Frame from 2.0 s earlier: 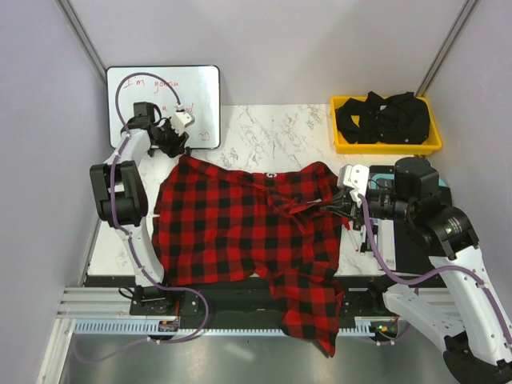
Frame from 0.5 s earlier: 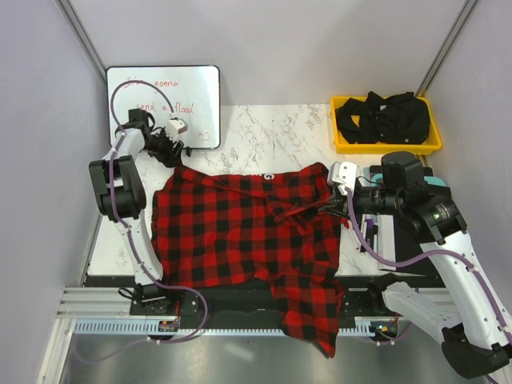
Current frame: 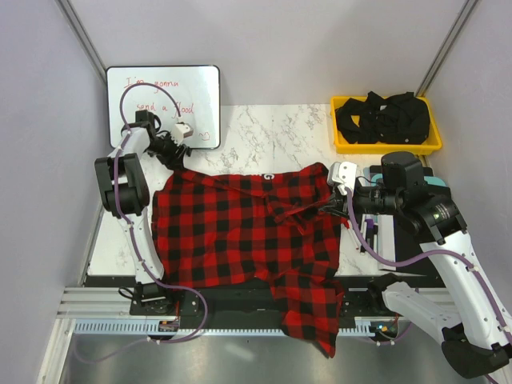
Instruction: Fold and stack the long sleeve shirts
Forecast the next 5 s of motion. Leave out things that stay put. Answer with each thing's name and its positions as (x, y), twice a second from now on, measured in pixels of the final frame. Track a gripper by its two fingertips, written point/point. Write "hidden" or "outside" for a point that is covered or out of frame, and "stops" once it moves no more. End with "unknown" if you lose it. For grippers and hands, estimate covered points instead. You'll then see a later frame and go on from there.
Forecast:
robot's left gripper: (178, 161)/(184, 168) (183, 164)/(183, 164) (174, 144)/(174, 144) (171, 164)/(171, 164) (171, 189)/(171, 189) (165, 181)/(168, 189) (173, 181)/(179, 190) (206, 159)/(217, 186) (260, 184)/(265, 216) (273, 194)/(273, 194) (248, 212)/(248, 212)
robot's right gripper: (319, 205)/(319, 205) (320, 197)/(320, 197) (328, 142)/(328, 142) (333, 143)/(333, 143) (335, 181)/(335, 181) (329, 196)/(329, 196) (322, 166)/(322, 166) (295, 175)/(295, 175) (285, 190)/(285, 190) (280, 199)/(280, 199) (316, 159)/(325, 143)

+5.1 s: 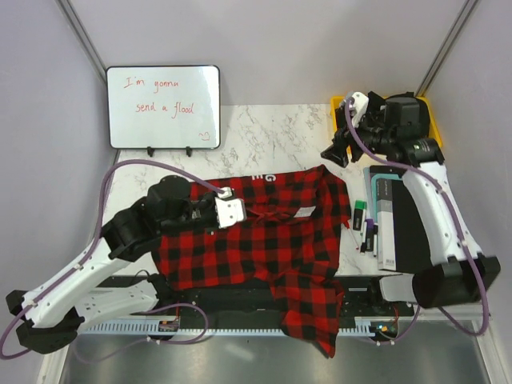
red and black plaid shirt: (256, 238) (256, 236) (257, 233) (256, 238) (256, 238) (256, 238) (256, 238) (256, 238) (256, 238) (256, 238) (248, 227)
robot's left gripper: (246, 209)/(246, 209) (244, 111)/(244, 111) (251, 110)/(251, 110) (256, 210)/(256, 210) (260, 252)/(260, 252) (249, 235)/(249, 235) (210, 208)/(210, 208) (194, 205)/(194, 205) (174, 199)/(187, 200) (171, 205)/(180, 207) (158, 185)/(165, 186)
robot's right gripper: (321, 154)/(331, 141) (325, 160)/(331, 157) (323, 172)/(326, 171) (326, 171)/(328, 170) (306, 171)/(309, 170) (314, 182)/(316, 180) (303, 174)/(310, 168) (300, 179)/(306, 173) (301, 182)/(307, 176) (296, 195)/(301, 190) (286, 179)/(292, 173)

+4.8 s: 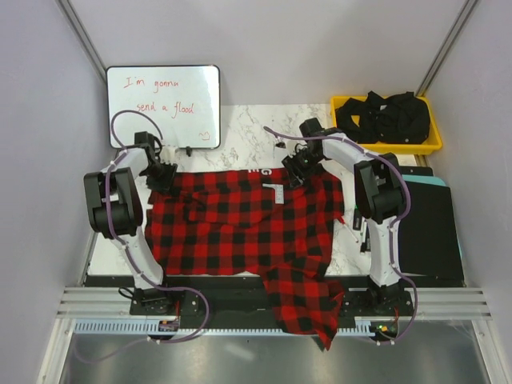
red and black plaid shirt: (250, 230) (246, 222) (246, 222) (246, 222) (246, 222) (246, 222) (246, 222) (247, 222) (249, 213) stops
robot's left gripper: (165, 194)/(172, 195) (158, 185)/(168, 186) (162, 184)/(172, 186) (162, 184)/(172, 186) (163, 186)/(173, 188) (162, 186)/(171, 187) (162, 188)/(170, 189) (161, 196)/(169, 197) (161, 185)/(170, 186) (156, 202)/(170, 210) (159, 224)/(173, 235)
robot's right gripper: (292, 188)/(297, 183) (298, 182)/(304, 175) (338, 213)/(345, 208) (336, 214)/(341, 210) (337, 211)/(340, 210) (347, 212)/(354, 208) (315, 202)/(318, 200) (322, 211)/(325, 209) (319, 200)/(325, 195) (328, 243)/(329, 228) (315, 266)/(313, 254)

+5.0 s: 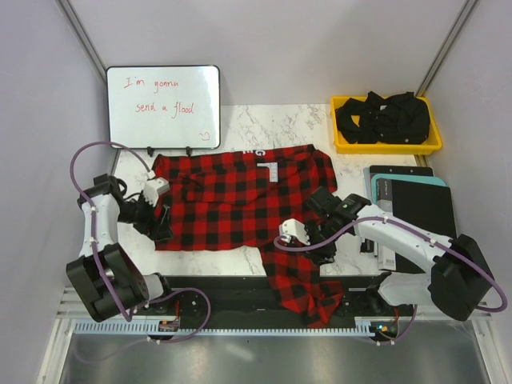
red and black plaid shirt: (250, 212) (250, 212) (250, 212) (250, 212) (250, 212) (250, 212) (251, 211) (252, 206) (251, 195) stops
robot's left gripper: (159, 224)/(172, 235) (152, 238)/(158, 253) (160, 247)/(162, 263) (165, 252)/(165, 259) (161, 242)/(163, 257) (162, 242)/(164, 258) (162, 253)/(162, 253) (158, 233)/(158, 233) (153, 199)/(153, 199) (155, 194)/(155, 194) (153, 193)/(153, 193)
robot's right gripper: (314, 266)/(312, 254) (310, 258)/(310, 258) (310, 255)/(310, 252) (308, 260)/(308, 253) (309, 259)/(309, 259) (309, 256)/(309, 256) (310, 251)/(310, 251) (313, 230)/(313, 230) (306, 190)/(306, 190) (298, 176)/(298, 176) (293, 174)/(293, 174)

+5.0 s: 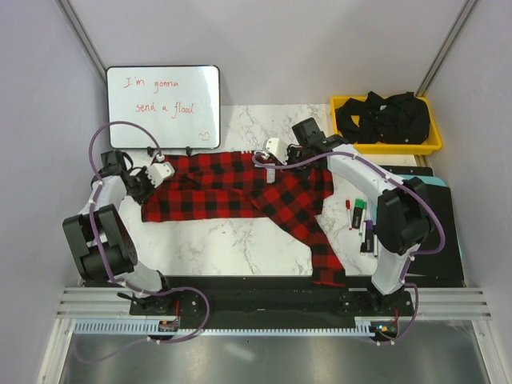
red and black plaid shirt: (251, 194) (251, 194) (251, 194) (251, 195) (252, 199) (253, 208) stops
robot's left gripper: (153, 193)/(153, 193) (144, 183)/(154, 192) (156, 197)/(165, 206) (156, 204)/(164, 212) (156, 208)/(164, 216) (157, 224)/(164, 232) (156, 211)/(162, 217) (212, 193)/(218, 219) (251, 219)/(255, 244) (227, 209)/(239, 228) (228, 213)/(240, 231)
robot's right gripper: (293, 174)/(293, 174) (299, 176)/(304, 164) (294, 197)/(299, 189) (295, 200)/(300, 192) (296, 204)/(300, 197) (302, 218)/(305, 213) (300, 210)/(303, 206) (300, 192)/(312, 180) (333, 237)/(333, 224) (329, 282)/(316, 270) (322, 275)/(312, 267)

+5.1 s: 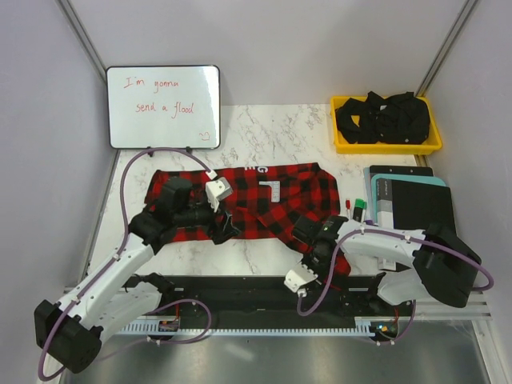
red and black plaid shirt: (254, 210) (248, 207) (244, 205) (243, 204) (243, 204) (244, 202) (246, 196) (245, 198) (243, 204) stops
robot's left gripper: (229, 213)/(240, 231) (228, 210)/(241, 229) (239, 187)/(251, 207) (241, 184)/(255, 191) (249, 193)/(258, 190) (255, 166)/(255, 166) (246, 122)/(246, 122) (242, 119)/(242, 119) (227, 184)/(227, 184) stops
robot's right gripper: (320, 273)/(315, 269) (297, 235)/(297, 235) (271, 183)/(271, 183) (266, 166)/(266, 166) (263, 168)/(263, 168) (261, 173)/(269, 150) (286, 165)/(292, 157) (286, 202)/(287, 201) (280, 194)/(289, 182) (249, 207)/(252, 184) (238, 194)/(238, 194)

